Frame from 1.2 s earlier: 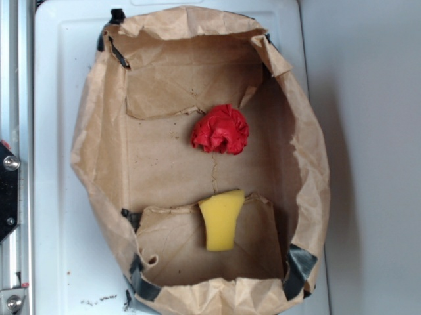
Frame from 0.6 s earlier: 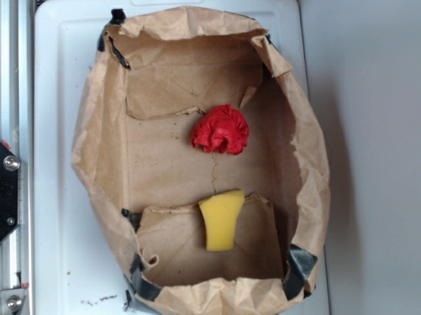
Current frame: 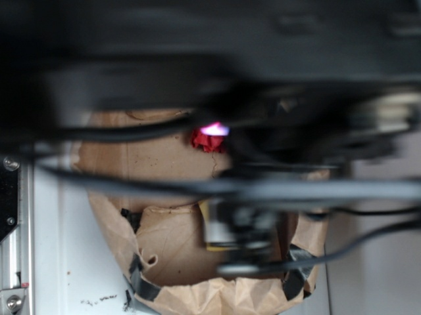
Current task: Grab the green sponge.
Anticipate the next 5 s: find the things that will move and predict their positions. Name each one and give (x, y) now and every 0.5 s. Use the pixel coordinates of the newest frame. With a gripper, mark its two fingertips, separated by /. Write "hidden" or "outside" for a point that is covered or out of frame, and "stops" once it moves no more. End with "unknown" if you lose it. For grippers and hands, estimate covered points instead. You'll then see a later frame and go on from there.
black two-finger gripper: (220, 230)/(227, 85) (215, 211)/(263, 96) (194, 191)/(254, 103) (164, 185)/(229, 110) (141, 207)/(209, 125) (138, 236)/(207, 142) (141, 238)/(210, 143) (148, 236)/(216, 140) (162, 234)/(226, 136) (178, 236)/(235, 141) (194, 241)/(247, 156)

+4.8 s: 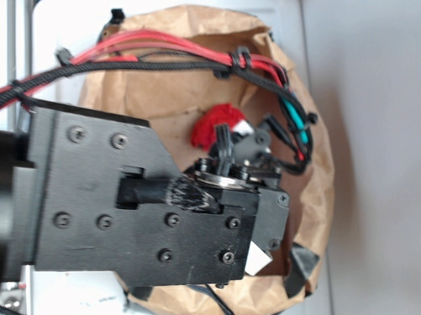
yellow-green sponge: hidden hidden (221, 219) (222, 215) (225, 200) hidden hidden hidden hidden hidden hidden
black two-finger gripper: (187, 240)/(240, 148) (201, 239)/(254, 162) (200, 225)/(253, 155) (198, 220)/(247, 156) (203, 206)/(248, 150) (202, 205)/(242, 157) (205, 200)/(234, 167) (202, 197)/(223, 172) (195, 197)/(215, 172) (191, 197)/(211, 172) (191, 195)/(213, 168)

